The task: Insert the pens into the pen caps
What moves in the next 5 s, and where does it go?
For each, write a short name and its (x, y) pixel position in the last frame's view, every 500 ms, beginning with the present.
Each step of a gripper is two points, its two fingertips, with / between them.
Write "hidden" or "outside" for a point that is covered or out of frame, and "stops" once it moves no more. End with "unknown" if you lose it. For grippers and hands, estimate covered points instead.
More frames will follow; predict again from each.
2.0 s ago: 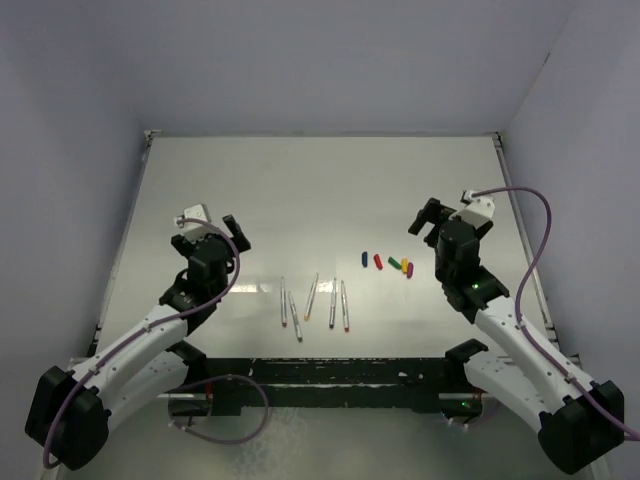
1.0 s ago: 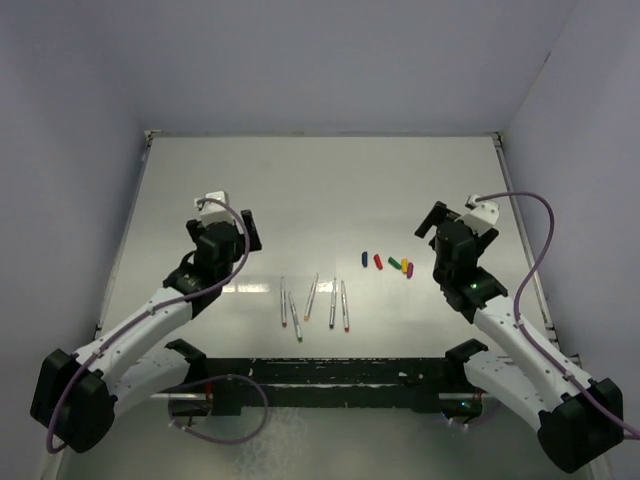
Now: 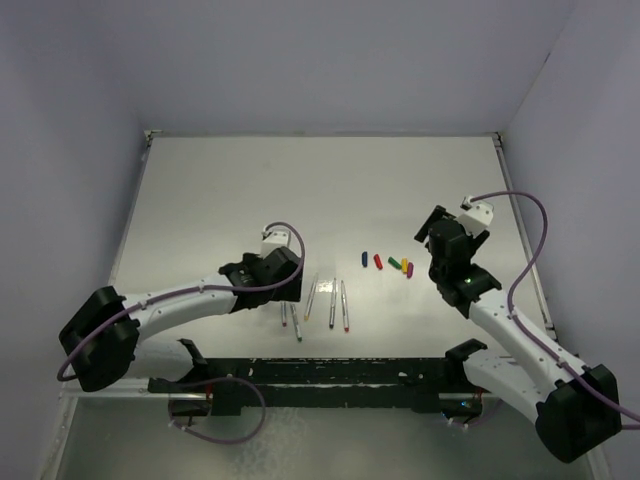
white pen with purple end: (283, 301) (283, 301) (283, 301) (283, 301) (283, 301) (283, 301) (283, 296) (287, 281) (291, 272) stops
robot's left gripper: (261, 284)/(294, 288) (251, 297)/(282, 301) (254, 300)/(286, 305) (257, 307)/(286, 313) (265, 311)/(290, 315) (280, 306)/(284, 307) (282, 306)/(282, 306) (285, 287)/(285, 287) (292, 276)/(292, 276) stops
robot's right gripper: (432, 222)/(459, 236) (429, 229)/(454, 241) (429, 229)/(454, 242) (430, 230)/(454, 243) (430, 229)/(456, 243) (431, 232)/(457, 245) (434, 239)/(452, 248) (427, 252)/(436, 257) (414, 260)/(427, 266) (410, 262)/(423, 267) (412, 266)/(421, 270)

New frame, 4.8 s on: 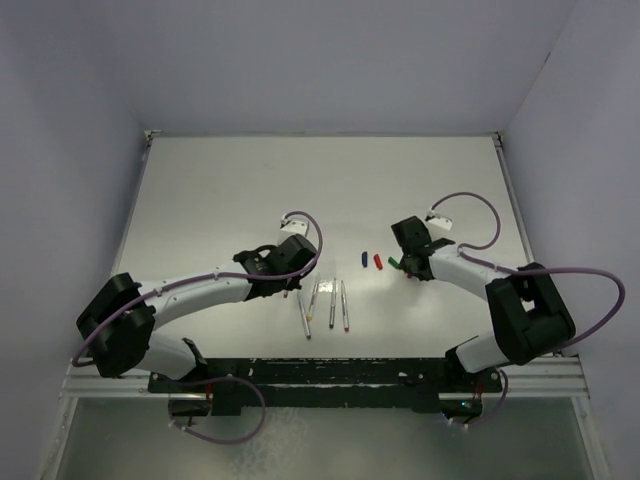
white pen with purple end: (292, 271) (292, 271) (292, 271) (293, 269) (300, 261) (322, 246) (338, 251) (343, 248) stops
purple pen cap: (410, 270) (410, 270) (410, 270) hidden hidden (386, 205) (360, 198) (354, 203) (352, 206) (350, 209) (348, 213)
robot's left gripper: (291, 276)/(291, 276) (290, 275)/(290, 275) (290, 275)/(290, 275) (290, 276)/(290, 276) (298, 264)/(298, 264) (324, 249)/(324, 249) (340, 256)/(340, 256) (343, 253)/(343, 253) stops
robot's right gripper: (412, 265)/(422, 270) (413, 267)/(420, 270) (411, 268)/(418, 272) (413, 268)/(413, 268) (419, 223)/(419, 223) (384, 200)/(384, 200) (360, 195)/(360, 195) (354, 201)/(354, 201) (354, 203)/(354, 203) (351, 206)/(351, 206) (349, 210)/(349, 210)

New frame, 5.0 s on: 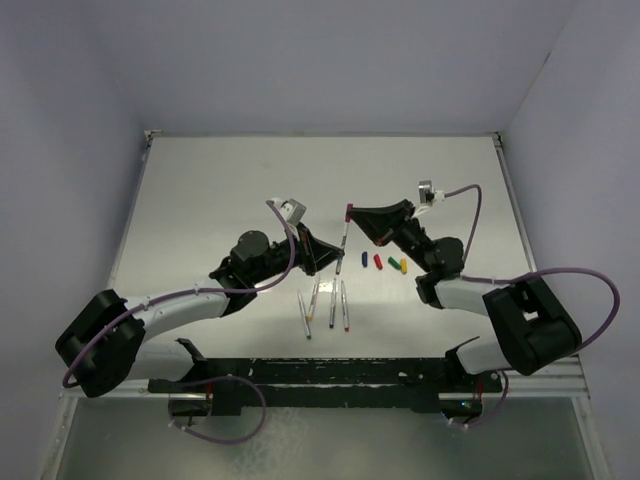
white pen with purple end: (343, 245) (340, 245) (337, 242) (327, 236) (304, 228) (279, 226) (269, 233) stops
purple pen cap: (348, 213) (344, 220) (341, 219) (331, 213) (306, 205) (290, 200) hidden hidden hidden (269, 220) (269, 220)
robot's left gripper: (342, 250)/(342, 250) (340, 248)/(340, 248) (337, 243)/(337, 243) (326, 238)/(326, 238) (309, 223)/(309, 223) (278, 227)/(278, 227) (265, 237)/(265, 237) (262, 239)/(281, 237) (260, 241)/(282, 240) (274, 288)/(296, 291) (287, 293)/(307, 297)
robot's right gripper: (350, 209)/(350, 209) (343, 218)/(343, 218) (340, 218)/(340, 218) (332, 214)/(332, 214) (331, 218)/(333, 216) (340, 215)/(356, 210) (355, 210)/(373, 208) (362, 212)/(380, 213) (384, 215)/(404, 219) (407, 231)/(425, 239) (406, 234)/(423, 242)

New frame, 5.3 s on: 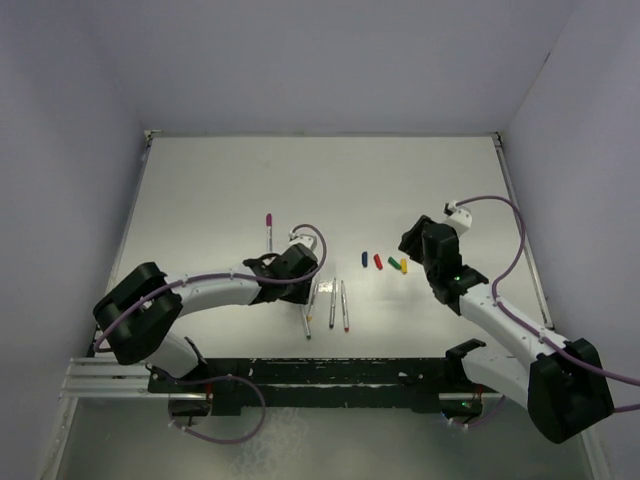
white pen with green end: (304, 314) (301, 316) (298, 319) (299, 319) (300, 320) (292, 322) (304, 292) (309, 272) stops
robot's left gripper: (296, 295)/(308, 298) (299, 307)/(303, 308) (300, 310)/(305, 312) (297, 319)/(303, 321) (300, 323)/(300, 323) (288, 319)/(288, 319) (304, 290)/(304, 290) (310, 272)/(310, 272) stops
robot's right gripper: (405, 234)/(422, 242) (405, 234)/(421, 242) (405, 235)/(421, 243) (405, 235)/(420, 243) (404, 236)/(419, 244) (407, 241)/(419, 247) (398, 247)/(405, 248) (392, 253)/(399, 253) (391, 257)/(397, 258) stops

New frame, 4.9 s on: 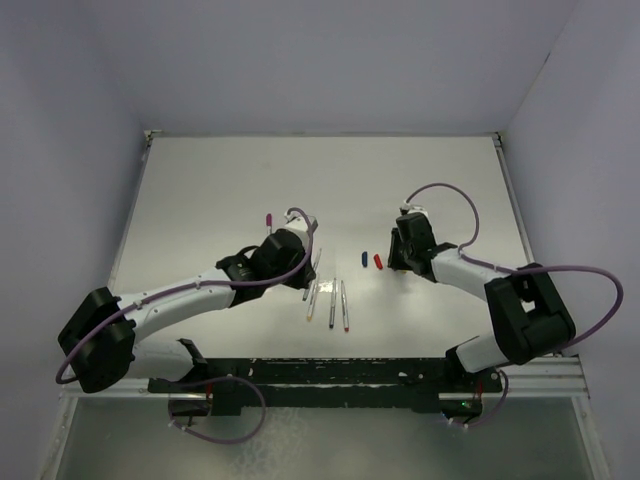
white pen with green end: (312, 274) (312, 275) (313, 273) (326, 267) (341, 263) (345, 259) (345, 255) (345, 251) (345, 250) (343, 249) (341, 245)
green pen cap: hidden (394, 263) (391, 255) (380, 224) (365, 211) (359, 212) (356, 213) (353, 216) (353, 214) (351, 218) (346, 221)
robot's left gripper: (313, 274)/(313, 274) (313, 274)/(313, 274) (312, 274)/(312, 274) (324, 268)/(324, 268) (345, 262)/(345, 262) (347, 258)/(347, 258) (346, 256)/(346, 256) (346, 253)/(346, 253) (346, 252)/(346, 252) (344, 249)/(344, 249) (341, 243)/(341, 243)
robot's right gripper: (390, 259)/(397, 260) (391, 258)/(394, 258) (390, 255)/(390, 255) (384, 212)/(384, 212) (366, 208)/(366, 208) (359, 207)/(359, 207) (358, 207)/(358, 207) (356, 209)/(356, 209) (356, 207)/(356, 207) (354, 211)/(354, 211) (348, 216)/(348, 216)

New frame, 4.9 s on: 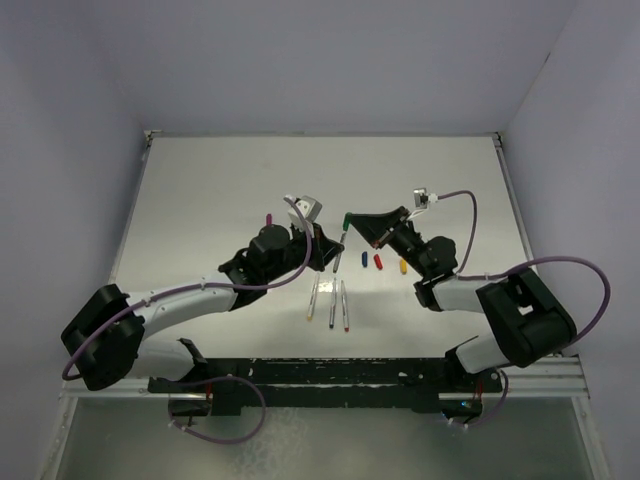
white pen with green end: (341, 245) (339, 243) (336, 238) (324, 230) (302, 231) (285, 234) stops
green pen cap: (346, 221) (346, 221) (341, 216) (327, 208) hidden hidden hidden hidden (282, 217) stops
robot's left gripper: (341, 244)/(341, 244) (340, 241)/(340, 241) (337, 235)/(337, 235) (328, 225)/(328, 225) (303, 231)/(303, 231) (285, 233)/(285, 233) (276, 234)/(288, 233) (280, 217)/(295, 217) (294, 253)/(310, 257) (300, 277)/(320, 285) (302, 290)/(321, 299)
robot's right gripper: (348, 215)/(348, 215) (348, 217)/(348, 217) (342, 214)/(342, 214) (334, 222)/(341, 220) (360, 211)/(370, 209) (366, 223)/(377, 222) (367, 226)/(377, 225) (371, 220)/(394, 223) (416, 218)/(436, 229) (416, 232)/(433, 242) (415, 237)/(432, 247)

